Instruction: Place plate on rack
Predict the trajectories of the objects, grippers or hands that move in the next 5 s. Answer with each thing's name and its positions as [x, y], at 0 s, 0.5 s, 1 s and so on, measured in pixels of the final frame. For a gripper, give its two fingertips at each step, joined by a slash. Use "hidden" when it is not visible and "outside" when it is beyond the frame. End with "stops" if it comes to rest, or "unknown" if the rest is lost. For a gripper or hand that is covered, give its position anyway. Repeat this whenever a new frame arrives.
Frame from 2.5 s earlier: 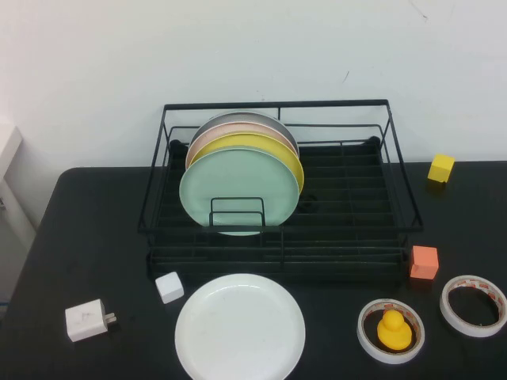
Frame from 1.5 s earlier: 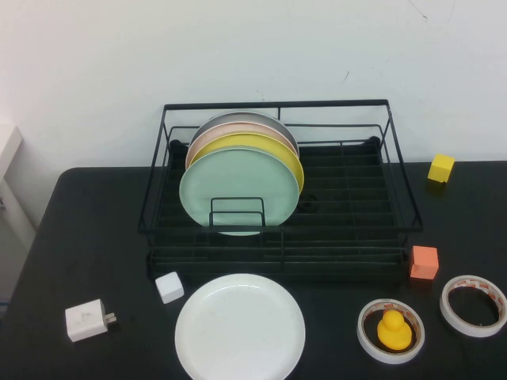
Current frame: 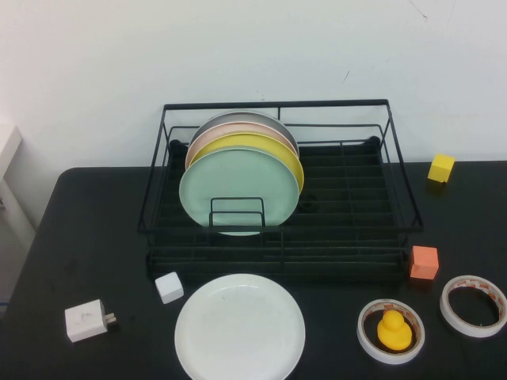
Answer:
white plate: [240, 329] [240, 329] [240, 329] [240, 329] [240, 329] [240, 329] [240, 329] [240, 329] [238, 331] [229, 339] [202, 351]
robot's left gripper: outside outside outside [7, 367]/[7, 367] outside [26, 377]/[26, 377] [28, 372]/[28, 372] [29, 368]/[29, 368] [30, 367]/[30, 367] [29, 370]/[29, 370] [50, 378]/[61, 376]
robot's right gripper: outside outside outside [426, 324]/[426, 324] [320, 360]/[320, 360] [282, 342]/[295, 346] [292, 331]/[312, 340] [289, 340]/[309, 350] [289, 342]/[302, 349] [292, 346]/[293, 346] [279, 349]/[280, 349]

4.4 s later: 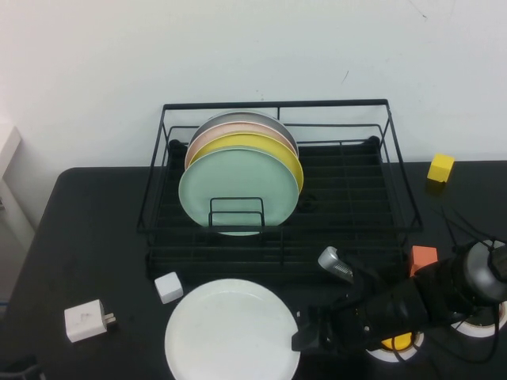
white plate: [232, 336] [215, 350] [154, 358] [155, 363] [156, 368] [163, 362] [174, 347] [124, 188] [191, 149] [223, 174] [234, 177]
robot's left gripper: [30, 369]/[30, 369] [46, 378]/[48, 377] outside outside/[77, 378] [67, 378]/[73, 378] outside [83, 339]/[88, 341] [16, 133]/[24, 139] [168, 97]/[170, 103] [209, 133]/[210, 138] [219, 130]/[220, 136]
robot's right gripper: [294, 345]/[295, 345] [281, 353]/[281, 353] [243, 344]/[243, 344] [234, 357]/[235, 357] [230, 360]/[235, 357] [226, 334]/[247, 326] [283, 283]/[286, 274] outside outside outside outside

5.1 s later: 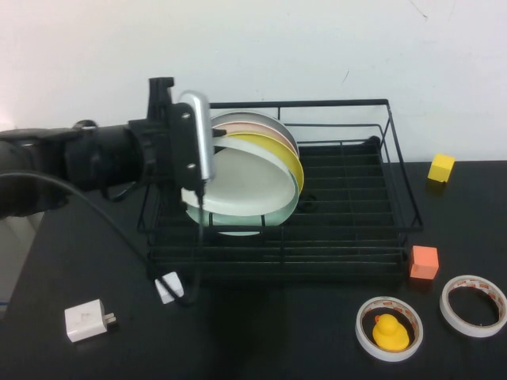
white plate: [236, 177] [255, 177] [254, 191] [245, 198] [235, 206] stops
robot's left gripper: [225, 132]/[226, 137] [246, 129]/[247, 134] [243, 138]/[250, 157] [213, 132]/[242, 168] [179, 50]/[182, 51] [130, 148]/[130, 148] [88, 202]/[88, 202] [107, 211]/[107, 211] outside outside outside

